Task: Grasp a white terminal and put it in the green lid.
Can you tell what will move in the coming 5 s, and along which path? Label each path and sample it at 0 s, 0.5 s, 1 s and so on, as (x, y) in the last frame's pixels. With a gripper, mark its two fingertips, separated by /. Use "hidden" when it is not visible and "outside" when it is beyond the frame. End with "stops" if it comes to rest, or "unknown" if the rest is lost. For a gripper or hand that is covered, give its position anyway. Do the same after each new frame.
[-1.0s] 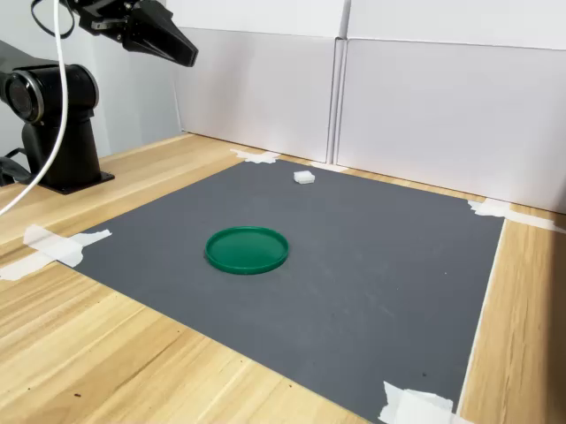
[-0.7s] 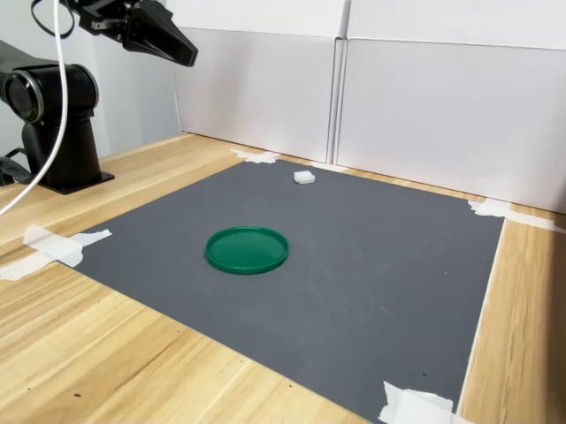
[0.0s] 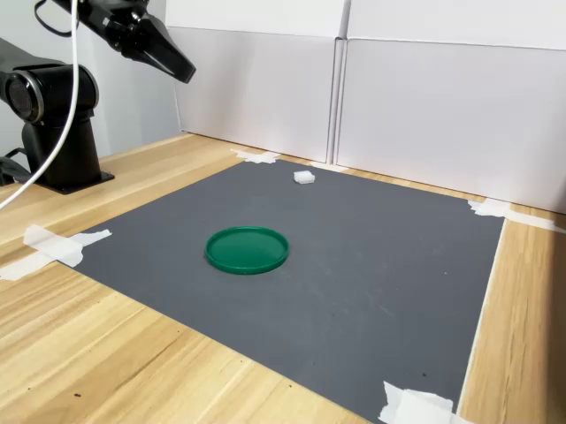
black robot gripper: (188, 77)/(193, 74) (210, 79)/(211, 76) (267, 94)/(265, 92) (282, 114)/(269, 113) (308, 119)/(280, 117) (306, 155)/(282, 144) (315, 174)/(291, 163) (311, 179)/(295, 171) (304, 182)/(294, 176) (279, 175)/(273, 170) (254, 168)/(253, 164)

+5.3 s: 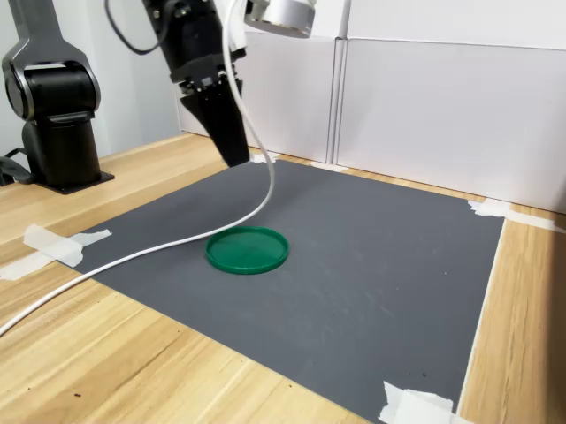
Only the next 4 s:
white terminal: hidden hidden (241, 226) (248, 224) (255, 223) (259, 232) stops
black robot gripper: (239, 164)/(241, 160) (242, 200)/(244, 194) (244, 236)/(245, 229) (250, 235)/(252, 227) (254, 229)/(252, 217) (259, 219)/(257, 204) (269, 178)/(277, 173) (268, 113)/(276, 106) (247, 22)/(252, 16)

